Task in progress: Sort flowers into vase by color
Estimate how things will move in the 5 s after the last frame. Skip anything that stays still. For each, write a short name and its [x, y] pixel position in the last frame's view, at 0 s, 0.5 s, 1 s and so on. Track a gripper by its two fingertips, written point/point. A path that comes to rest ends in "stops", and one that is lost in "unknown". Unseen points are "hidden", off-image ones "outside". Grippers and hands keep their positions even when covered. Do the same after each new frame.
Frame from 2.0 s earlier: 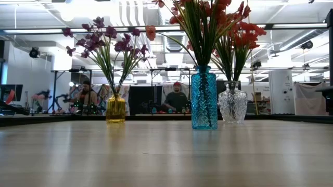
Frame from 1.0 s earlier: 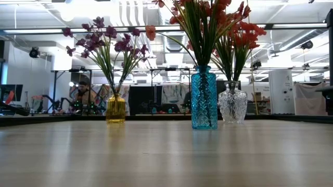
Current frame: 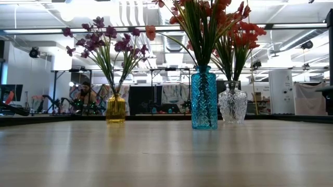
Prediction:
purple flower bunch: hidden hidden hidden hidden [136, 6] [137, 10] [131, 9] [113, 6] [101, 7] [111, 11] [122, 12]

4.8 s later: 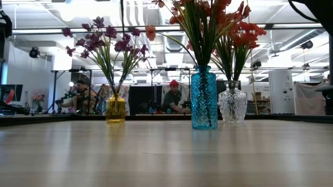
purple flower bunch: [122, 14] [121, 8] [120, 2] [120, 1] [120, 2] [120, 2] [120, 2] [120, 2] [118, 9] [120, 14] [127, 18]
robot's left gripper: outside outside outside outside outside outside outside outside outside outside [134, 9]/[134, 9]

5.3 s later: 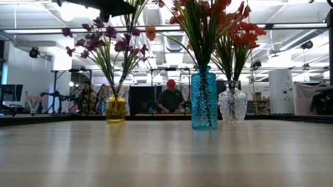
yellow glass vase: [116, 109] [116, 109] [116, 109] [116, 109] [116, 109] [116, 109] [117, 109] [121, 109] stops
purple flower bunch: [130, 21] [131, 30] [130, 37] [130, 41] [129, 43] [129, 45] [129, 47] [128, 49] stops
robot's left gripper: [135, 11]/[135, 11] [132, 26]/[132, 26] [131, 33]/[131, 33] [130, 35]/[130, 35] [129, 37]/[129, 37] [129, 40]/[129, 40] [128, 43]/[128, 43] [127, 47]/[127, 47] [126, 47]/[126, 47] stops

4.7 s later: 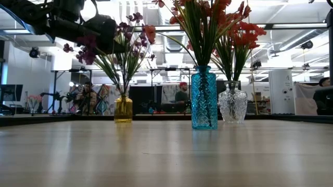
purple flower bunch: [126, 51] [129, 51] [129, 56] [129, 57] [130, 58] stops
robot's left gripper: [125, 51]/[125, 51] [125, 47]/[125, 47] [125, 55]/[125, 55] [128, 58]/[128, 58] [127, 58]/[127, 58] [128, 62]/[128, 62] [130, 67]/[130, 67] [128, 65]/[128, 64] [128, 64]/[130, 63] [128, 59]/[130, 57] [126, 59]/[130, 56]

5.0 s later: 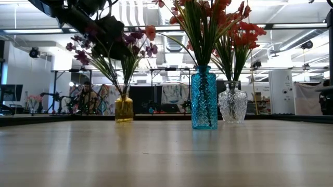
yellow glass vase: [124, 109] [122, 109] [120, 109] [119, 109] [119, 109] [119, 109] [119, 109] [118, 109] [117, 109] [120, 109] [122, 109]
robot's left gripper: [126, 59]/[130, 56] [125, 58]/[131, 53] [124, 55]/[130, 50] [125, 55]/[130, 50] [124, 54]/[130, 49] [124, 55]/[131, 47] [125, 49]/[131, 43] [125, 48]/[131, 45] [126, 48]/[131, 46] [126, 46]/[133, 38] [126, 46]/[134, 36]

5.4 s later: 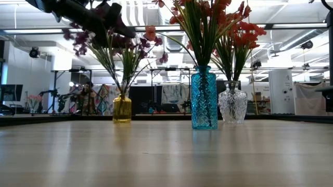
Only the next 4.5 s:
purple flower bunch: [107, 56] [106, 56] [106, 56] [106, 56] [107, 56] [108, 57] [111, 58] [111, 59] stops
robot's left gripper: [126, 46]/[134, 37] [127, 43]/[133, 40] [127, 46]/[134, 39] [129, 45]/[135, 37] [130, 42]/[135, 38] [133, 48]/[140, 43] [138, 55]/[145, 49] [137, 55]/[144, 50] [137, 56]/[145, 47] [137, 55]/[146, 45]
robot's right gripper: outside outside outside outside [135, 3]/[138, 9] outside/[138, 0] outside/[127, 1] [122, 0]/[128, 7] [128, 6]/[135, 7] outside

